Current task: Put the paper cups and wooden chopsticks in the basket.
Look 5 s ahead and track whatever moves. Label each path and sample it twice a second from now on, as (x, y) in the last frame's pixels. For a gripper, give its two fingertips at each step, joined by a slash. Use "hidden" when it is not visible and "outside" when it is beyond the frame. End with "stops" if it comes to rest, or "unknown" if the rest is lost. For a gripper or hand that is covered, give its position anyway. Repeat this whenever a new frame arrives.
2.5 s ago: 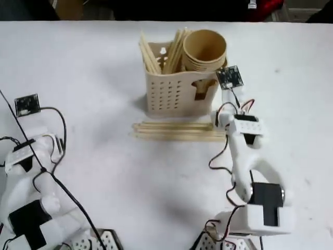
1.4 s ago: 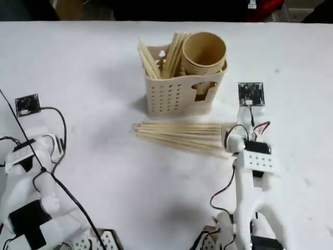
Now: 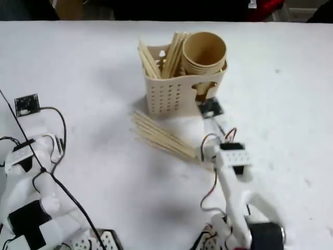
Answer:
wooden chopstick: (176, 145) (169, 158) (169, 158) (166, 146) (152, 97) (138, 48) (143, 36) (144, 40) (153, 72) stops
wooden chopstick: (175, 143) (172, 154) (172, 154) hidden hidden (172, 156) stops
wooden chopstick: (177, 149) (167, 164) hidden hidden hidden (171, 161) stops
wooden chopstick: (180, 154) (176, 162) (176, 162) hidden hidden (175, 161) stops
wooden chopstick: (174, 141) (173, 149) stops
right gripper: (207, 156)/(213, 154) (198, 165)/(206, 158) (163, 168)/(173, 156) (160, 148)/(165, 141) (151, 107)/(157, 103) (142, 66)/(148, 64) (139, 21)/(145, 20) (140, 18)/(152, 15) (159, 67)/(171, 61) (162, 118)/(173, 110) (163, 149)/(174, 141)

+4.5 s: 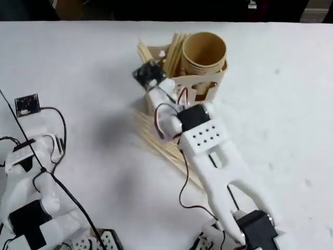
wooden chopstick: (172, 156) (172, 156) (172, 156) (172, 156) (172, 156) hidden hidden (168, 154) (165, 150) (154, 81) (151, 30)
wooden chopstick: (175, 161) (175, 161) (175, 161) (174, 164) (172, 164) (167, 166) (166, 168) stops
right gripper: (162, 118)/(173, 110) (163, 149)/(174, 141) (163, 156)/(173, 147) (163, 154)/(170, 148) (164, 155)/(173, 147) (162, 154)/(170, 147) (162, 153)/(167, 148) (161, 151)/(165, 147) (159, 148)/(163, 145) (149, 80)/(154, 77) (147, 23)/(152, 22)

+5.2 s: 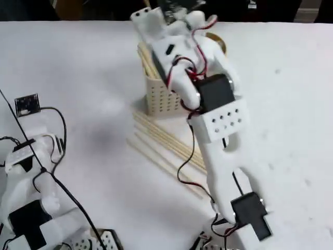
wooden chopstick: (154, 27) (156, 53) hidden hidden (157, 70) stops
wooden chopstick: (172, 165) (172, 165) (172, 165) (172, 165) (172, 165) (172, 165) (172, 165) (168, 163) (157, 140) (160, 55) hidden
right gripper: (149, 16)/(155, 14) (150, 17)/(160, 14) (150, 64)/(163, 59) (149, 116)/(160, 108) (148, 151)/(157, 140) (148, 155)/(155, 147) (151, 154)/(159, 146) (153, 153)/(158, 147) (150, 136)/(154, 132) (153, 48)/(159, 46) (150, 6)/(156, 5)

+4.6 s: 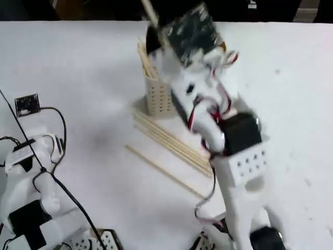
wooden chopstick: (162, 33) hidden (154, 80) stops
wooden chopstick: (166, 172) (166, 172) (166, 172) (166, 172) (166, 172) (166, 172) (164, 164) (162, 156) hidden hidden hidden
right gripper: (155, 26)/(160, 23) (148, 2)/(155, 0) (148, 2)/(163, 0) (149, 57)/(163, 52) (151, 112)/(162, 105) (153, 167)/(162, 157) (154, 160)/(161, 153) (155, 153)/(159, 148) (147, 79)/(152, 76) (147, 9)/(153, 7) (157, 4)/(163, 2)

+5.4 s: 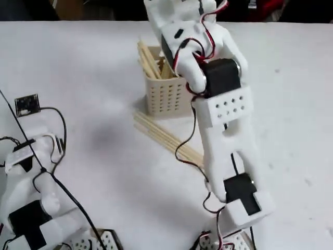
wooden chopstick: (173, 151) (173, 151) (173, 151) (173, 151) (173, 151) (173, 151) (173, 151) (173, 150) (162, 139) (155, 76) (162, 37)
right gripper: (159, 1)/(165, 0) (167, 45)/(178, 41) (177, 100)/(189, 94) (176, 151)/(186, 144) (175, 145)/(184, 140) (167, 151)/(176, 143) (158, 156)/(168, 146) (152, 155)/(160, 145) (146, 138)/(152, 132) (150, 75)/(156, 72) (158, 11)/(164, 10)

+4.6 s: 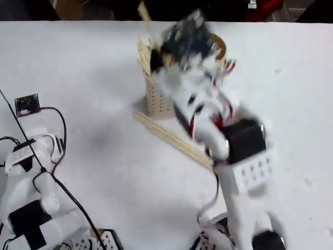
wooden chopstick: (159, 52) (163, 33) (157, 67) (156, 69) (156, 70) (155, 69) (154, 68) (151, 66) stops
right gripper: (156, 51)/(162, 48) (158, 1)/(164, 0) (158, 3)/(171, 0) (168, 57)/(181, 53) (174, 104)/(186, 99) (178, 138)/(189, 132) (180, 135)/(189, 130) (174, 139)/(182, 134) (177, 148)/(184, 143) (178, 152)/(184, 148) (172, 157)/(177, 152)

